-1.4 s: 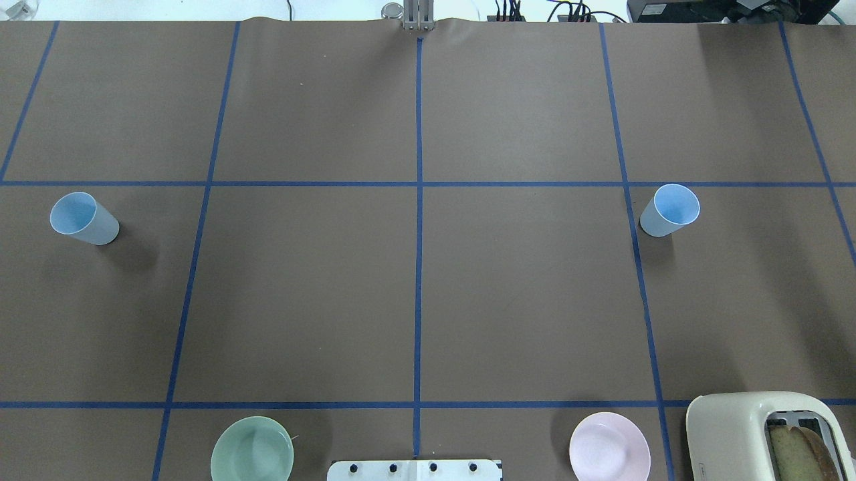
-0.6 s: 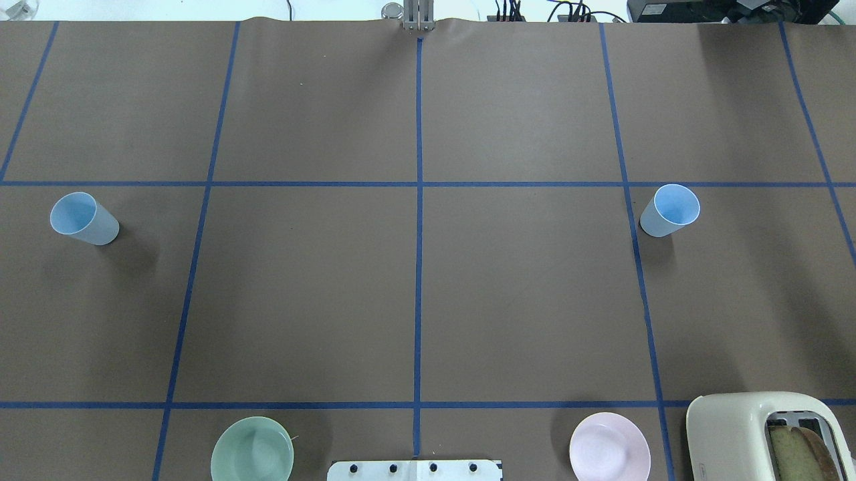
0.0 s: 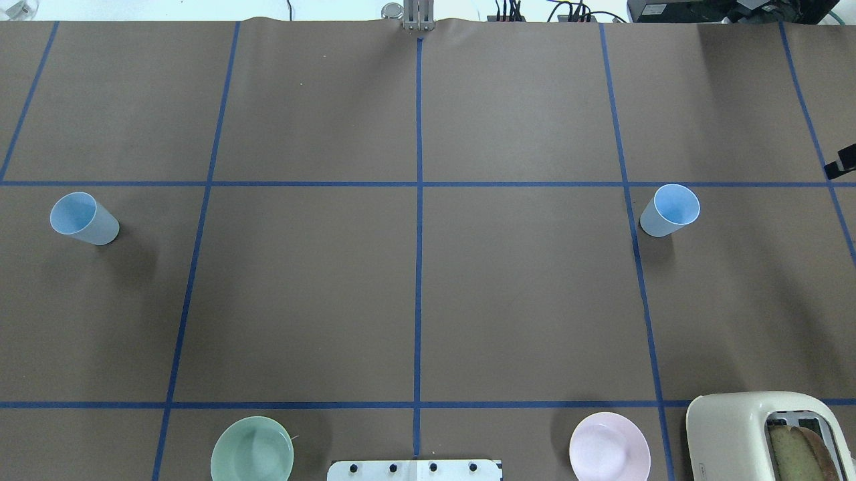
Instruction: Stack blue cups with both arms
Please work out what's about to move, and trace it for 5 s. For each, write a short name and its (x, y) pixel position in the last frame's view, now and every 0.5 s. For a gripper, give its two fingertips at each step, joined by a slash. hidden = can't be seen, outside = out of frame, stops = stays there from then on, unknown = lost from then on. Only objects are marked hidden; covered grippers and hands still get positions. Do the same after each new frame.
light blue cup: (84, 219) (84, 219) (84, 219) (84, 219) (84, 219) (84, 219) (89, 218) (112, 201) (167, 170) (248, 175) (307, 186)
robot's left gripper: outside outside/(1, 179) outside/(26, 184) (10, 187)/(51, 192) (24, 204)/(63, 210) (40, 218)/(69, 224) (64, 221)/(65, 221) (87, 200)/(88, 201) (142, 170)/(143, 170) (228, 179)/(229, 179) (284, 188)/(285, 187)
robot's right gripper: (829, 173)/outside (766, 204)/(811, 192) (734, 209)/(776, 195) (715, 195)/(756, 181) (713, 195)/(754, 180) (711, 195)/(752, 180) (709, 195)/(750, 180) (708, 195)/(750, 180) (698, 195)/(737, 181) (686, 194)/(721, 182) (678, 201)/(713, 188)

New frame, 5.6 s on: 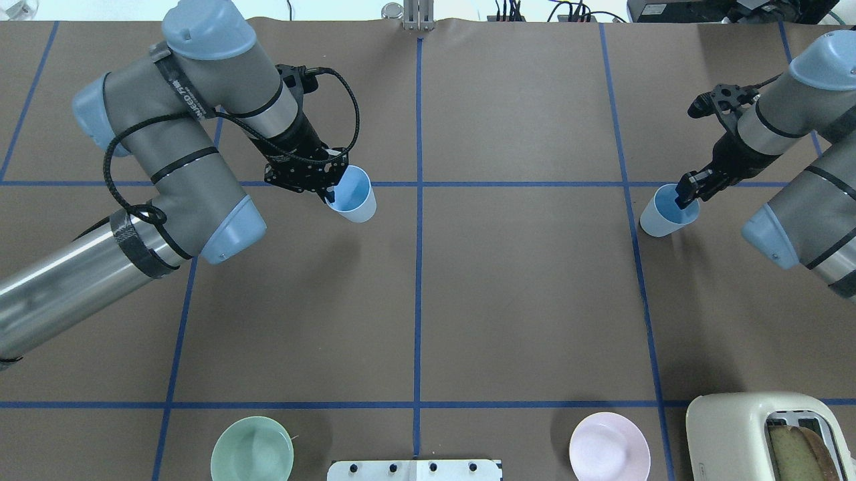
light blue cup: (352, 194) (364, 194) (383, 201) (407, 212) (417, 216) stops
light blue cup: (669, 210) (665, 206) (655, 198) (639, 176) (611, 154) (579, 135) (529, 135) (457, 161) (425, 193) (420, 207) (422, 206)
robot's left gripper: (327, 197)/(329, 197) (343, 197)/(344, 197) (361, 203)/(363, 202) (386, 213)/(387, 213) (400, 219)/(402, 219) (373, 198)/(414, 193) (288, 168)/(335, 163) (175, 125)/(225, 129) (124, 114)/(174, 122) stops
robot's right gripper: (679, 205)/(703, 196) (683, 200)/(684, 199) (673, 193)/(674, 193) (659, 169)/(660, 168) (636, 149)/(637, 149) (605, 131)/(607, 131) (552, 133)/(554, 133) (481, 158)/(483, 158) (443, 195)/(445, 195) (445, 204)/(447, 204) (447, 202)/(449, 202)

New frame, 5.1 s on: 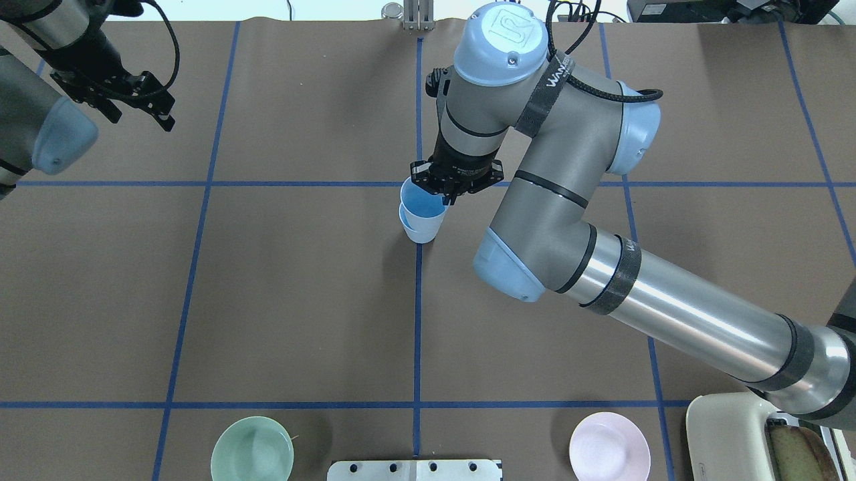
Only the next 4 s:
robot's left gripper: (120, 118)/(169, 126) (120, 119)/(169, 128) (121, 120)/(170, 128) (116, 114)/(165, 122) (70, 91)/(120, 102) outside/(25, 91) outside outside outside
robot's right gripper: (448, 201)/(449, 201) (443, 195)/(445, 195) (444, 195)/(446, 195) (438, 179)/(483, 177) (517, 128)/(571, 133) (630, 102)/(685, 109) (796, 115)/outside outside outside

